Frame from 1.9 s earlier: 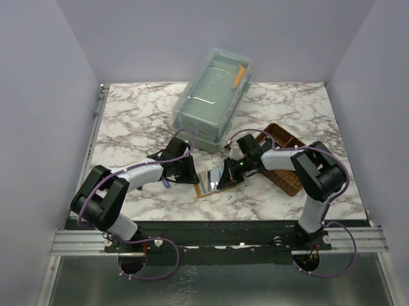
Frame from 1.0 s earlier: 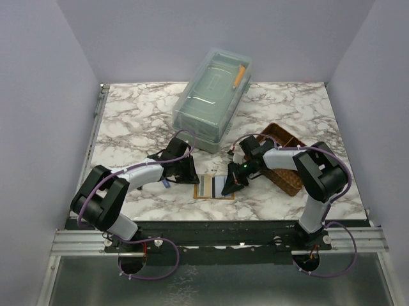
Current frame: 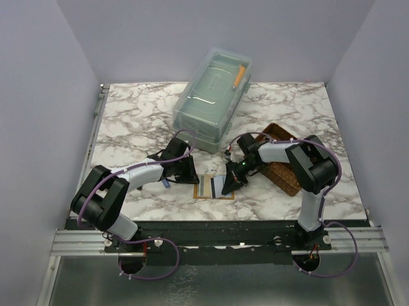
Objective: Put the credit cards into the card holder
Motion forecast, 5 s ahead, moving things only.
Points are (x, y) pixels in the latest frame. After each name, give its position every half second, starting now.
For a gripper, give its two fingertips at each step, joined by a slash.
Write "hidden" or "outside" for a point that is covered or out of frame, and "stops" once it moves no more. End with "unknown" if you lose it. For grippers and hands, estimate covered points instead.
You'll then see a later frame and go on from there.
orange card holder with blue sleeves: (214, 187) (214, 186) (214, 185) (215, 183) (215, 183) (216, 183) (219, 183) (222, 169) (223, 165) (216, 175) (212, 182)
light blue card with black stripe: (220, 186) (220, 185) (219, 183) (217, 181) (217, 182) (210, 183) (211, 183) (214, 170) (215, 166) (209, 176) (204, 182)
robot's left gripper: (197, 182)/(199, 181) (197, 182)/(199, 181) (197, 182)/(199, 181) (195, 180)/(198, 179) (194, 182)/(196, 182) (195, 181)/(197, 180) (195, 180)/(198, 180) (192, 178)/(201, 177) (194, 175)/(203, 175) (196, 168)/(205, 168) (195, 161)/(205, 162)
robot's right gripper: (223, 193)/(223, 193) (223, 191)/(223, 191) (221, 188)/(221, 188) (221, 183)/(224, 184) (219, 179)/(222, 180) (207, 180)/(211, 180) (210, 179)/(214, 180) (236, 137)/(246, 139) (223, 152)/(231, 153) (211, 165)/(215, 165) (218, 143)/(231, 144)

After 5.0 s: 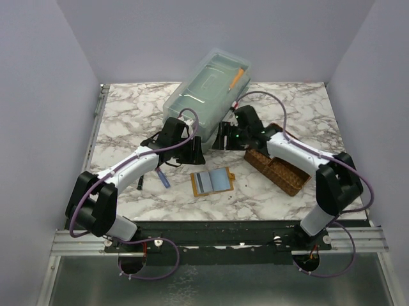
robot's left gripper: (195, 161)/(205, 162) (195, 162)/(205, 165) (194, 162)/(204, 165) (193, 162)/(203, 165) (192, 162)/(203, 165) (192, 162)/(203, 165) (192, 162)/(203, 165) (192, 162)/(203, 166) (193, 162)/(204, 165) (187, 159)/(200, 159) (186, 153)/(199, 155)
robot's right gripper: (214, 147)/(226, 148) (259, 132)/(275, 140) (263, 136)/(274, 141) (270, 132)/(281, 138) (269, 141)/(278, 146) (266, 139)/(277, 145) (267, 141)/(274, 145) (267, 141)/(272, 144) (259, 144)/(269, 147) (265, 140)/(277, 142) (269, 144)/(272, 145)

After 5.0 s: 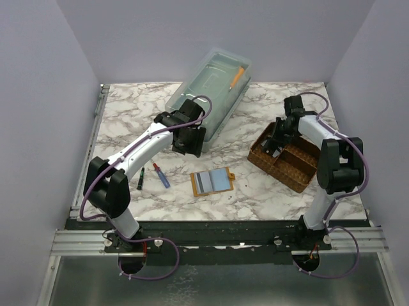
robot's left gripper: (185, 153)/(198, 155) (179, 155)/(192, 157) (176, 156)/(189, 158) (174, 156)/(187, 158) stops
robot's right gripper: (269, 144)/(273, 146) (266, 145)/(274, 150) (270, 145)/(278, 150) (271, 144)/(282, 149) (268, 148)/(280, 154) (273, 152)/(275, 153) (275, 141)/(283, 145) (267, 142)/(274, 147) (269, 131)/(278, 137) (268, 148)/(279, 150) (267, 153)/(277, 154)

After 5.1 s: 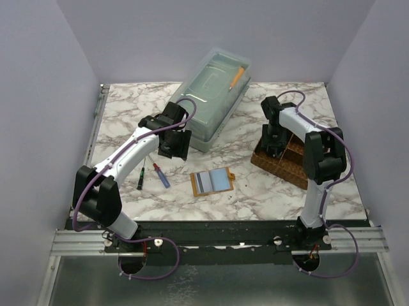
black card: hidden hidden hidden hidden hidden hidden hidden hidden (265, 129) (223, 171) (217, 163)
robot's left gripper: (172, 157)/(185, 159) (172, 157)/(185, 159) (172, 158)/(185, 159) (172, 157)/(185, 159) (172, 157)/(185, 159) (172, 157)/(185, 159) (172, 157)/(185, 159) (174, 156)/(188, 157) (185, 171)/(197, 168) (202, 171)/(209, 163) (207, 167)/(210, 159)
robot's right gripper: (267, 153)/(277, 154) (268, 154)/(279, 155) (268, 153)/(278, 154) (275, 153)/(281, 154) (278, 154)/(283, 154) (283, 156)/(288, 156) (287, 155)/(289, 156) (287, 140)/(287, 140) (265, 135)/(265, 135) (226, 175)/(226, 175) (219, 168)/(219, 168)

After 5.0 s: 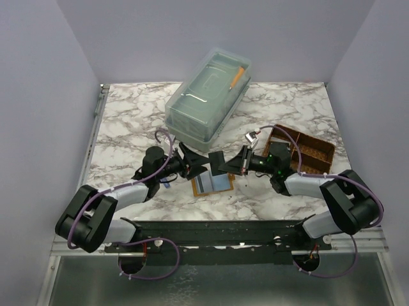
black card: (217, 163) (214, 171) (208, 181) (206, 187) (206, 185) (209, 181) (209, 179) (209, 178) (211, 179) (214, 179) (216, 180)
robot's left gripper: (207, 167)/(210, 159) (210, 164)/(210, 164) (206, 173)/(206, 173) (204, 182)/(204, 182) (205, 180)/(205, 180) (207, 175)/(207, 175) (207, 173)/(207, 173) (207, 174)/(207, 174) (210, 175)/(210, 175) (212, 176)/(214, 175) (211, 178)/(215, 176)
robot's right gripper: (219, 168)/(219, 168) (215, 172)/(216, 173) (218, 173)/(219, 173) (224, 178)/(224, 178) (223, 178)/(223, 178) (223, 179)/(223, 179) (223, 179)/(223, 179) (224, 179)/(225, 180) stops

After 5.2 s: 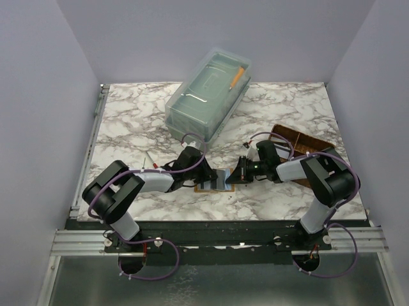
black card: (218, 180) (217, 180) (219, 180) (222, 181) (223, 182) (224, 182) (224, 182) (223, 182) (216, 184) (208, 185) (204, 184)
robot's left gripper: (215, 177)/(217, 176) (207, 181)/(215, 178) (215, 181)/(222, 180) (214, 183)/(223, 181) (217, 186)/(219, 186) (218, 186)/(219, 186) (218, 186)/(219, 186) (217, 186)/(218, 186) (212, 187)/(217, 186) (189, 173)/(199, 171) (186, 165)/(202, 162)
robot's right gripper: (226, 182)/(226, 182) (226, 182)/(226, 182) (227, 182)/(227, 182) (229, 181)/(231, 182) (229, 182)/(232, 183) (229, 184)/(232, 185) (228, 182)/(231, 183) (228, 184)/(230, 185) (222, 183)/(225, 184) (206, 179)/(209, 180) (261, 135)/(267, 137)

